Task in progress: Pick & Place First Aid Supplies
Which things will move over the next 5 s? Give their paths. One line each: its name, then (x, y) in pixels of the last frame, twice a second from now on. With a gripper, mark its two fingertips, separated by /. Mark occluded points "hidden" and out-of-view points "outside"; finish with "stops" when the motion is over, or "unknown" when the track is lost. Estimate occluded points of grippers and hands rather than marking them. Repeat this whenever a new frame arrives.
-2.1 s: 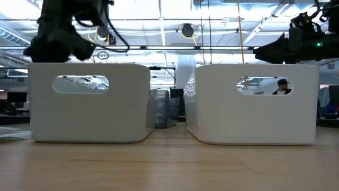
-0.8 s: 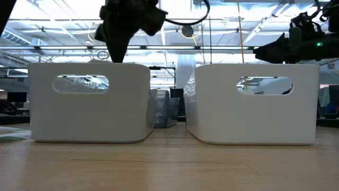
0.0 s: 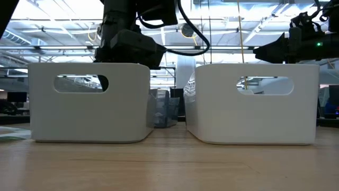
robot's left gripper: (113, 108)/(113, 108) (112, 109)/(115, 107) (116, 74)/(122, 63) (68, 81)/(66, 72) outside outside outside outside outside (9, 82)/(8, 82) (30, 68)/(30, 68)

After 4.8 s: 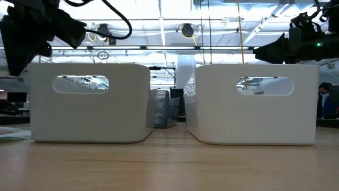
white plastic bin: (91, 103) (91, 103) (91, 103) (91, 103) (91, 103) (91, 103) (91, 103) (91, 103) (91, 103) (93, 103) (93, 91)
robot's left gripper: (13, 76)/(13, 76) (66, 62)/(66, 62) (120, 53)/(120, 52) (122, 83)/(122, 83) (122, 106)/(122, 106) (119, 98)/(123, 90) (96, 62)/(117, 50) (67, 64)/(90, 52) outside/(9, 56) outside/(1, 99) outside

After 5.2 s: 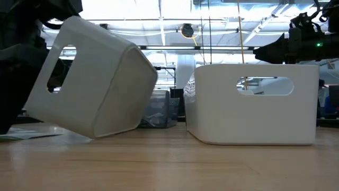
white plastic bin: (92, 82) (100, 84) (103, 84) (106, 83) (112, 91) (121, 103) (124, 103) (127, 103) (129, 103) stops
white plastic bin: (252, 104) (252, 104) (252, 104) (252, 104) (255, 104) (259, 105) (260, 105) stops
green and white packet: (12, 134) (10, 131) (13, 122) (17, 110) (20, 95) (20, 81) hidden hidden hidden hidden hidden
flat white packet: (30, 135) (24, 135) (20, 135) (16, 135) stops
translucent grey first aid box: (158, 109) (158, 109) (158, 109) (158, 109) (167, 109) (179, 109) (181, 109) (183, 109) stops
robot's left gripper: outside outside outside outside (8, 104)/(9, 104) (27, 85)/(28, 85) (85, 53)/(85, 53) (102, 83)/(102, 83) (103, 88)/(121, 79) (57, 72)/(83, 63) (10, 95)/(43, 91)

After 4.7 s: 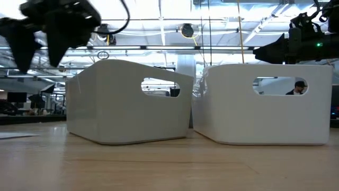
white plastic bin: (129, 103) (134, 103) (143, 102) stops
flat white packet: (14, 135) (14, 135) (14, 135) (14, 135) (14, 135) (14, 135) (14, 135) (13, 134) (16, 123) (33, 91) (68, 61)
robot's left gripper: (24, 76)/(52, 69) (36, 103)/(66, 100) (68, 109)/(94, 105) (81, 106)/(106, 100) (81, 106)/(105, 100) (15, 101)/(43, 97) outside/(22, 122) outside/(4, 140) outside (19, 90)/(19, 90) (51, 60)/(51, 60)

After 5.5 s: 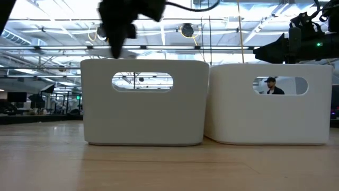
flat white packet: (120, 54) (150, 84) hidden hidden hidden hidden hidden hidden hidden hidden hidden
robot's left gripper: (114, 59)/(113, 59) (148, 88)/(148, 87) (148, 103)/(148, 102) (141, 101)/(143, 94) (122, 60)/(148, 50) (8, 47)/(37, 39) outside outside outside outside outside

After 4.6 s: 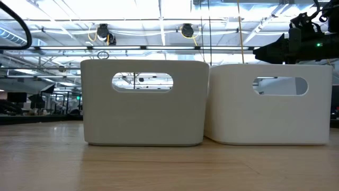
small white packet: hidden hidden (5, 46) (74, 68) (143, 90) hidden hidden hidden hidden hidden hidden
robot's left gripper: outside outside outside (128, 58)/(128, 58) (144, 87)/(144, 87) (155, 101)/(156, 101) (150, 104)/(163, 96) (131, 70)/(156, 58) (93, 68)/(120, 59) outside outside

